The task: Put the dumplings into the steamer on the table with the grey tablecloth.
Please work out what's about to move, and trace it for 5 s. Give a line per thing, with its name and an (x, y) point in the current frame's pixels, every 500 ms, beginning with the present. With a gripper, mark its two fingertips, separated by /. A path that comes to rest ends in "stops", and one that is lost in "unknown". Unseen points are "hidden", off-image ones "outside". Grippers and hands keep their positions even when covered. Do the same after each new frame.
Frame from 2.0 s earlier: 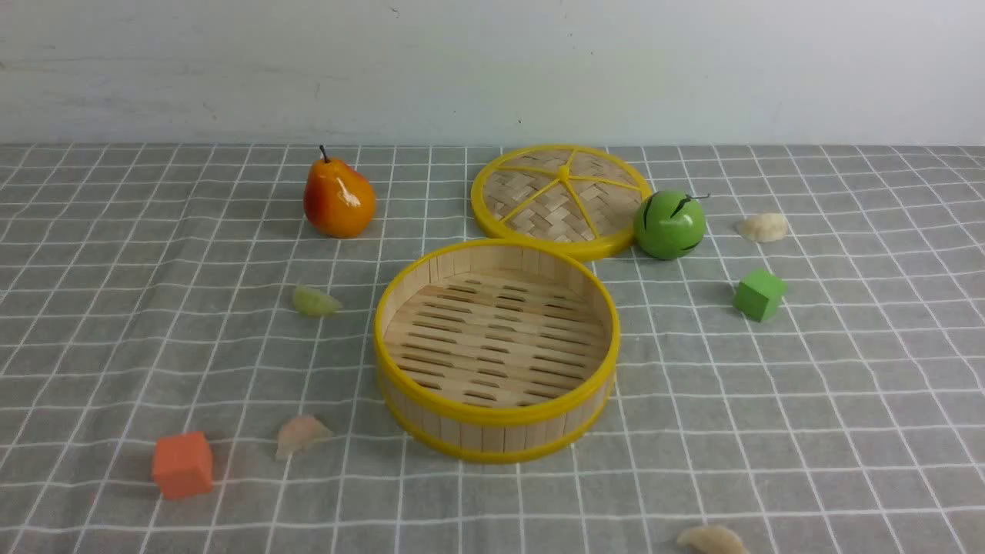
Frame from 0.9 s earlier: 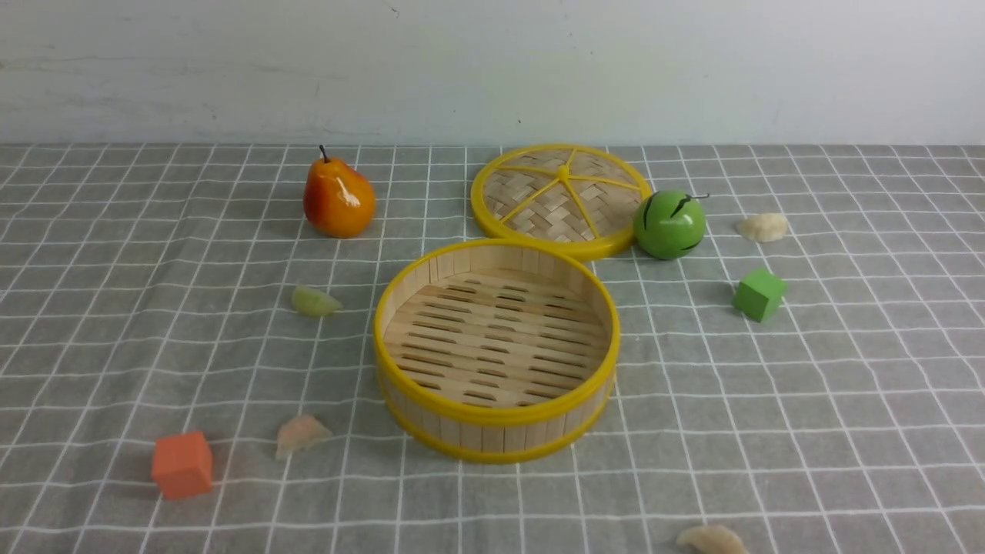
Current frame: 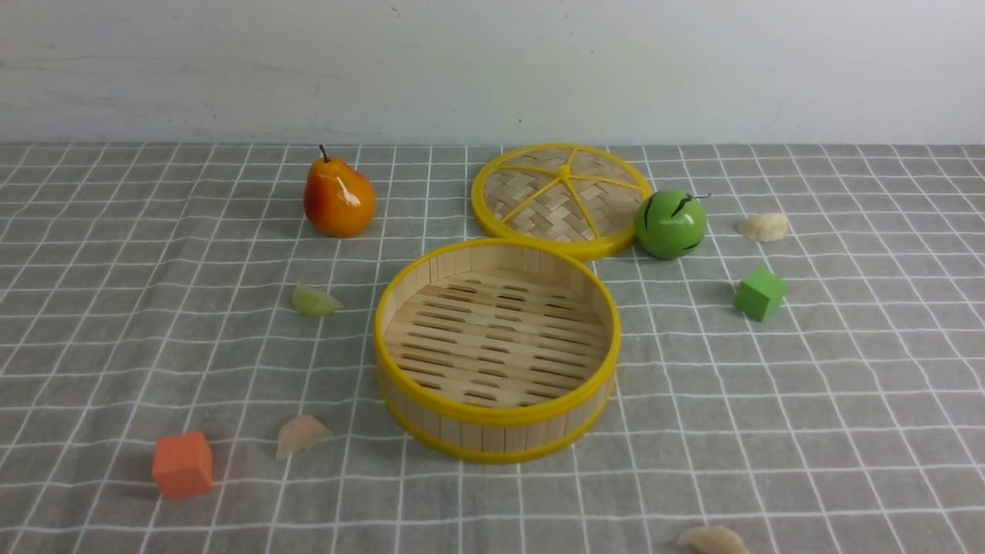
green dumpling: (315, 302) (315, 302) (315, 302) (315, 302) (342, 285) (419, 175) (449, 292) (451, 306) stops
robot's left gripper: outside outside (221, 294)/(221, 294) (293, 277)/(338, 267) (328, 268)/(331, 268) (412, 147)/(415, 147) (451, 264)/(461, 266) (440, 176)/(484, 180) outside (168, 173)/(205, 179) (156, 179)/(196, 185)
robot's right gripper: outside outside (912, 414)/(914, 413) (885, 420)/(889, 419) (880, 407)/(884, 405) (876, 410)/(881, 408) (873, 416)/(880, 414) (866, 302)/(890, 294) (765, 183)/(807, 186) (744, 213)/(793, 223) (746, 221)/(786, 226)

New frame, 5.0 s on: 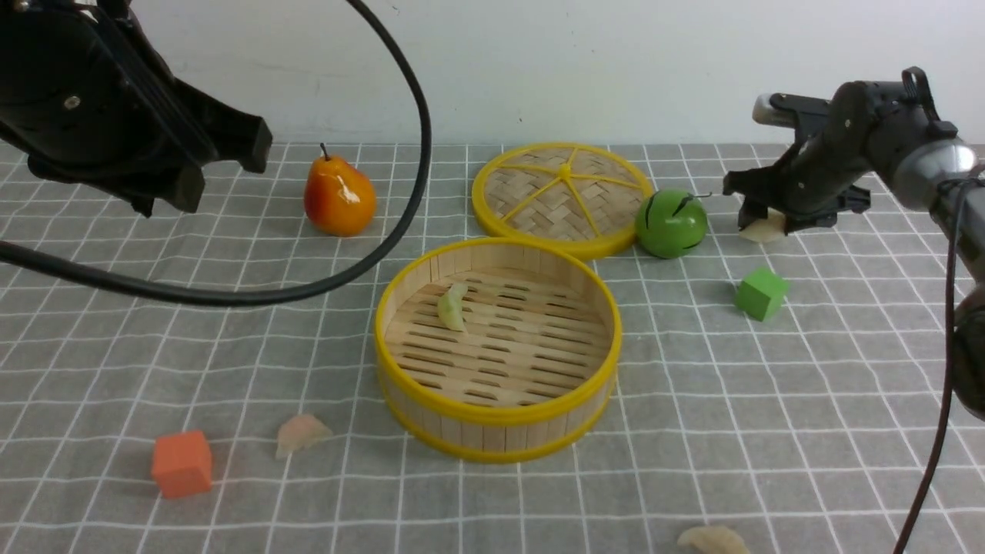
white dumpling: (763, 228) (680, 209) (551, 264) (517, 314) (512, 313) stops
pink dumpling: (302, 435) (302, 435) (302, 435) (299, 437) (293, 440) (287, 444) (287, 445) (291, 446) hidden (303, 428) (360, 359)
robot's left gripper: (156, 179)/(196, 185) (167, 211)/(209, 216) (105, 368)/(148, 373) (242, 358)/(282, 366) (289, 400)/(337, 430) (293, 408)/(294, 408) (300, 405)/(314, 405) (279, 456)/(323, 455) (297, 429)/(298, 429) (291, 410)/(341, 417) (307, 354)/(328, 354)
robot's right gripper: (746, 221)/(786, 226) (682, 120)/(721, 125) (487, 302)/(518, 282) (480, 299)/(519, 278) (526, 242)/(573, 219) (602, 168)/(658, 141) (636, 119)/(696, 89) stops

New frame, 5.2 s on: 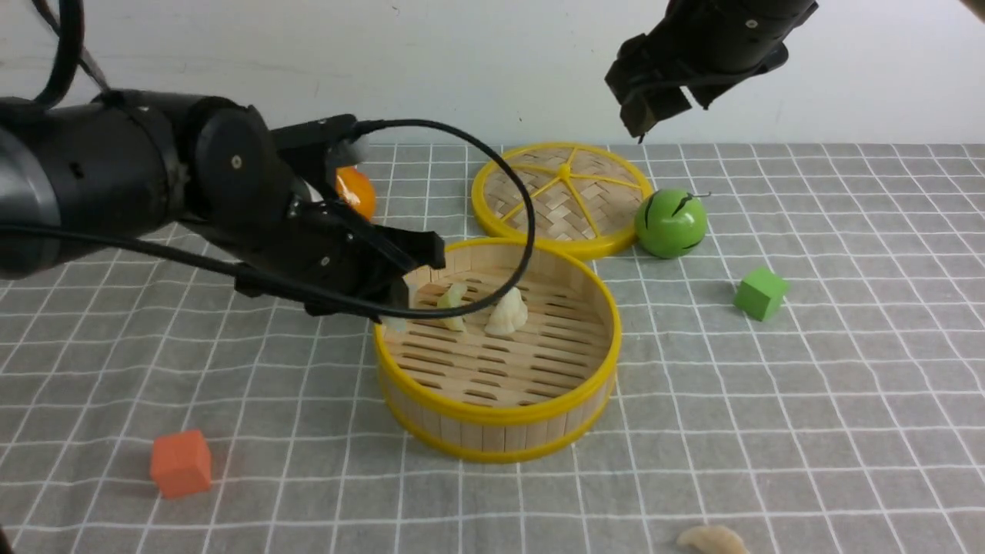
pink dumpling: (397, 312) (451, 368) stops
cream dumpling: (713, 540) (713, 540) (713, 540) (713, 540) hidden hidden hidden (526, 368) stops
robot's left gripper: (384, 304)/(404, 301) (443, 359)/(479, 355) (412, 239)/(467, 237) (256, 212)/(273, 212) outside outside stops
robot's right gripper: (632, 119)/(693, 91) (620, 121)/(681, 96) (668, 261)/(727, 232) (694, 552)/(742, 521) (664, 520)/(684, 510) (508, 363)/(528, 357) (503, 356)/(556, 335) (755, 60)/(763, 55) (823, 426)/(823, 426) (934, 527)/(934, 527) outside

